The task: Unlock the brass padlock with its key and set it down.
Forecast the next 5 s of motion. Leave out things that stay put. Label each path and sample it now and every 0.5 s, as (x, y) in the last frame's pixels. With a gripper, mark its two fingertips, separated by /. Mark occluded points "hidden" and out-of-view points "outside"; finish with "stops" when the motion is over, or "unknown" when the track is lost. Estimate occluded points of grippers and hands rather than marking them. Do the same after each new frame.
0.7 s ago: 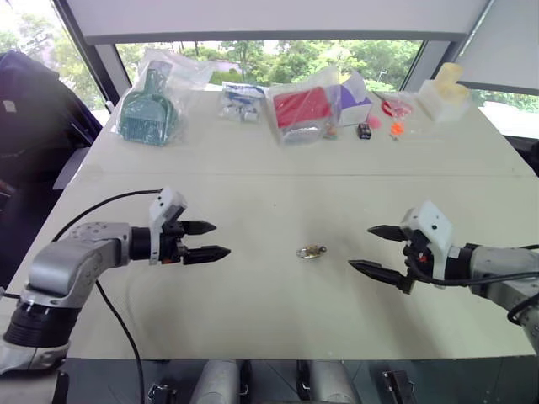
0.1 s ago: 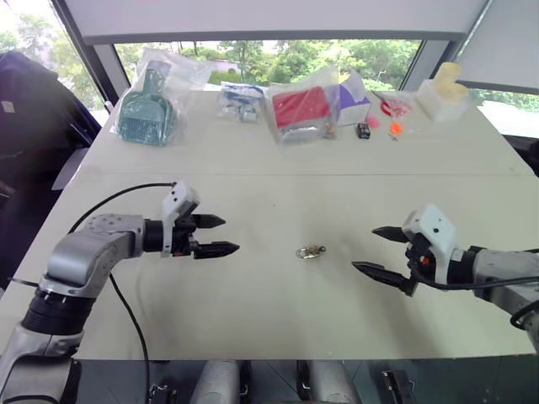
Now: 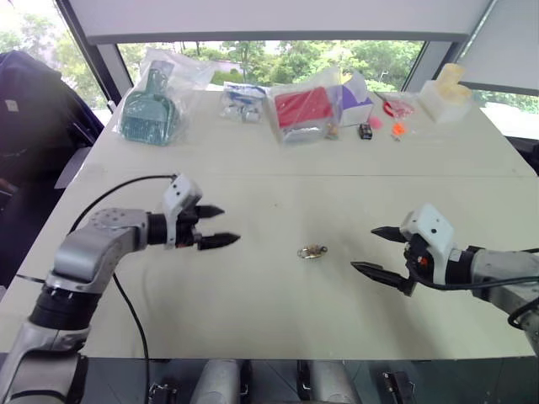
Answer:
brass padlock: (308, 252) (313, 254) (317, 253) (318, 250) hidden hidden (302, 207) (299, 193) (299, 190) hidden hidden
small key with ring: (322, 250) (326, 252) (330, 251) (331, 250) (324, 247) (322, 231) (319, 214) (314, 195) hidden hidden hidden
left gripper: (225, 211)/(241, 237) (287, 214)/(295, 243) (325, 224)/(327, 256) (325, 240)/(325, 264) (321, 244)/(319, 254) (317, 227)/(317, 237) (313, 210)/(314, 220) (307, 190)/(307, 201) (307, 186)/(308, 198) (319, 187)/(319, 201) (314, 188)/(314, 201)
right gripper: (370, 231)/(350, 263) (370, 243)/(349, 274) (374, 251)/(350, 279) (381, 247)/(353, 273) (378, 236)/(350, 260) (366, 222)/(338, 237) (353, 208)/(326, 214) (341, 192)/(317, 192) (329, 189)/(307, 189) (311, 189)/(306, 192) (313, 186)/(310, 188)

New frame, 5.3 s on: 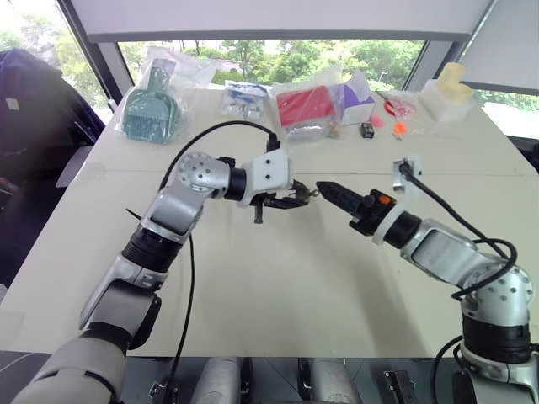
brass padlock: (300, 193) (302, 193) (305, 194) (306, 183) (309, 180) (312, 181) (307, 178) (304, 187) (306, 193) (310, 182) (307, 183)
small key with ring: (314, 193) (316, 193) (318, 194) (319, 182) (323, 179) (326, 179) (322, 176) hidden hidden hidden hidden
left gripper: (308, 189)/(308, 201) (311, 189)/(311, 201) (314, 189)/(312, 200) (315, 177)/(313, 189) (320, 175)/(318, 187) (323, 176)/(322, 189) (317, 173)/(313, 186) (318, 180)/(316, 194) (303, 158)/(308, 199) (285, 157)/(300, 184) (284, 161)/(300, 186)
right gripper: (320, 183)/(316, 183) (315, 191)/(312, 193) (318, 183)/(315, 184) (318, 179)/(316, 181) (330, 177)/(321, 178) (346, 178)/(325, 178) (325, 178)/(302, 180) (309, 182)/(305, 185) (307, 187)/(303, 189) (313, 176)/(310, 179) (308, 177)/(306, 180)

